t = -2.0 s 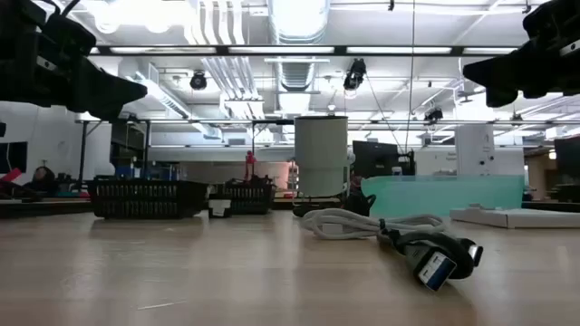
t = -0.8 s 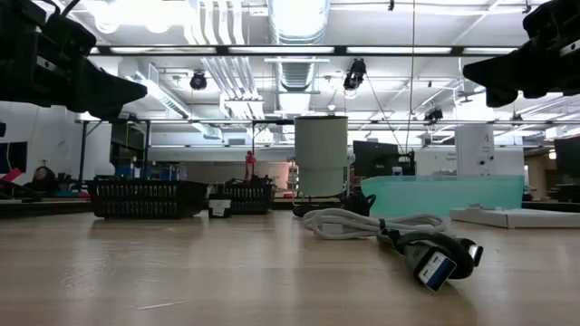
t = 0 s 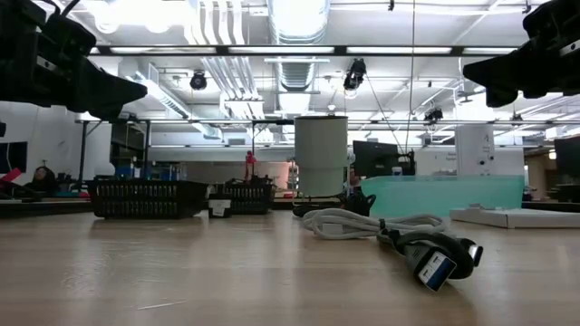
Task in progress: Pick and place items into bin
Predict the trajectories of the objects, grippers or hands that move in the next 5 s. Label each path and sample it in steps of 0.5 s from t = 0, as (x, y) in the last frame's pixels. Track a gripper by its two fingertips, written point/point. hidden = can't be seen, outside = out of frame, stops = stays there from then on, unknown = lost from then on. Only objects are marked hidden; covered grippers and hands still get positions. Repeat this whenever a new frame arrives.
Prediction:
robot's left gripper: (146, 104)/(146, 104) (146, 104)/(146, 104) (146, 104)/(146, 104) (146, 104)/(146, 104) (146, 104)/(146, 104) (146, 104)/(146, 104) (146, 104)/(146, 104) (146, 104)/(146, 104) (146, 104)/(146, 104) (146, 104)/(146, 104) (151, 74)/(151, 74)
robot's right gripper: (462, 72)/(462, 72) (462, 72)/(462, 72) (462, 72)/(462, 72) (462, 72)/(462, 72) (462, 72)/(462, 72) (462, 72)/(462, 72) (462, 72)/(462, 72) (462, 72)/(462, 72) (462, 72)/(462, 72) (462, 68)/(462, 68) (462, 58)/(462, 58)

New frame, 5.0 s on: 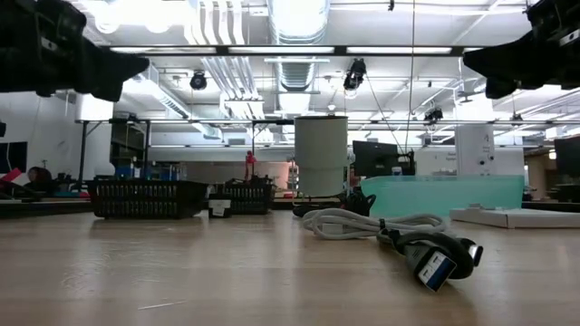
robot's left gripper: (151, 74)/(151, 74) (165, 56)/(161, 53) (171, 37)/(167, 31) (176, 39)/(172, 33) (180, 43)/(178, 41) (183, 48)/(181, 46) (185, 52)/(183, 51) stops
robot's right gripper: (462, 58)/(462, 58) (455, 62)/(453, 64) (449, 38)/(444, 52) (430, 26)/(429, 41) (417, 33)/(424, 51) (427, 65)/(439, 79) (457, 120)/(477, 127) (463, 171)/(484, 172) (456, 207)/(479, 205) (466, 225)/(488, 223) (480, 231)/(490, 230)

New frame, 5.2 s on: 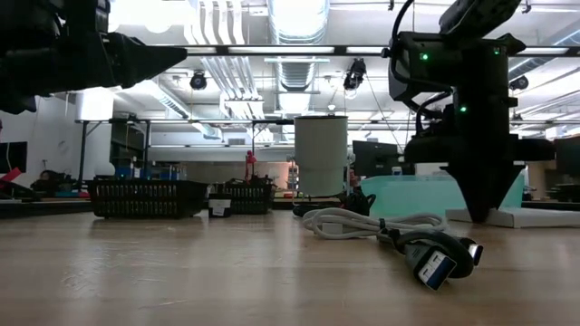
flat white box: (518, 217) (462, 176) (374, 122) (329, 92) (297, 69) (289, 41) (302, 49) (317, 69) (327, 81) (328, 83) (305, 87)
robot's left gripper: (189, 53)/(187, 53) (187, 47)/(186, 46) (187, 45)/(185, 43) (189, 59)/(186, 54) (189, 66)/(189, 61) (189, 67)/(189, 61) (215, 51)/(207, 51) (261, 39)/(252, 55) (309, 43)/(303, 63) (311, 60)/(306, 75) (301, 76)/(300, 79)
robot's right gripper: (487, 231)/(489, 230) (442, 178)/(442, 178) (357, 120)/(358, 120) (316, 82)/(316, 83) (293, 68)/(293, 68) (279, 30)/(279, 31) (308, 38)/(308, 38) (322, 55)/(322, 55) (334, 67)/(333, 68) (333, 67)/(333, 67) (329, 70)/(326, 76)

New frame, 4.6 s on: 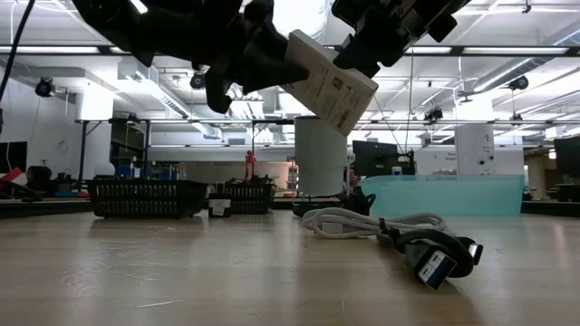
flat white box: (328, 82) (299, 88) (267, 95) (241, 113) (242, 142) (244, 150) (246, 158) (247, 164) (245, 173) (243, 185) (242, 193)
robot's left gripper: (310, 63)/(306, 74) (294, 81)/(293, 84) (254, 75)/(253, 78) (232, 101)/(233, 103) (240, 133)/(240, 135) (244, 144)/(245, 146) (242, 146)/(243, 149) (242, 149)/(242, 152) (240, 149)/(241, 158) (244, 149)/(245, 164) (253, 154)/(252, 166)
robot's right gripper: (333, 66)/(333, 66) (322, 78)/(318, 85) (300, 43)/(297, 57) (298, 37)/(296, 52) (304, 44)/(301, 59) (310, 52)/(307, 66) (315, 59)/(311, 73) stops

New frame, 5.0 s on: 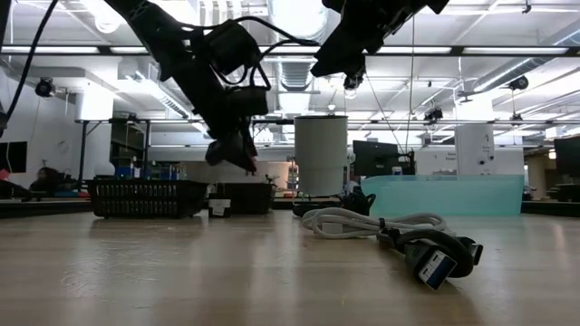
flat white box: (242, 193) (242, 203) stops
robot's left gripper: (253, 154)/(252, 166) (264, 139)/(261, 145) (260, 84)/(245, 78) (256, 87)/(241, 81) (257, 91)/(244, 87) (258, 99)/(246, 96) (261, 95)/(251, 92) stops
robot's right gripper: (315, 60)/(311, 74) (320, 65)/(316, 79) (334, 68)/(336, 88) (434, 74)/(439, 99) outside outside outside outside outside outside outside

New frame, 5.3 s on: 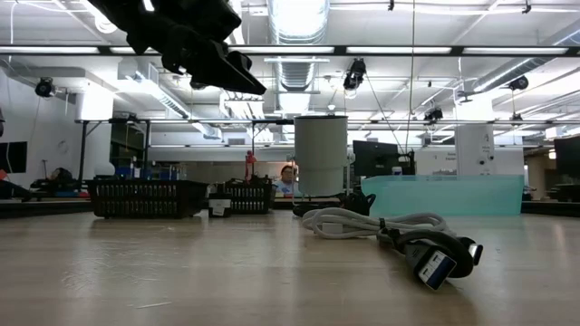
small bottle with blue cap: hidden hidden (488, 66) (456, 13) (454, 1) hidden hidden hidden hidden (441, 0) (377, 57)
robot's left gripper: (263, 92)/(253, 89) (263, 92)/(253, 89) (278, 87)/(269, 86) (327, 30)/(323, 44) outside/(367, 12) outside/(415, 4) outside outside outside outside (380, 55)/(379, 67)
robot's right gripper: outside outside (533, 78)/(523, 84) outside/(454, 15) outside outside outside outside outside outside outside

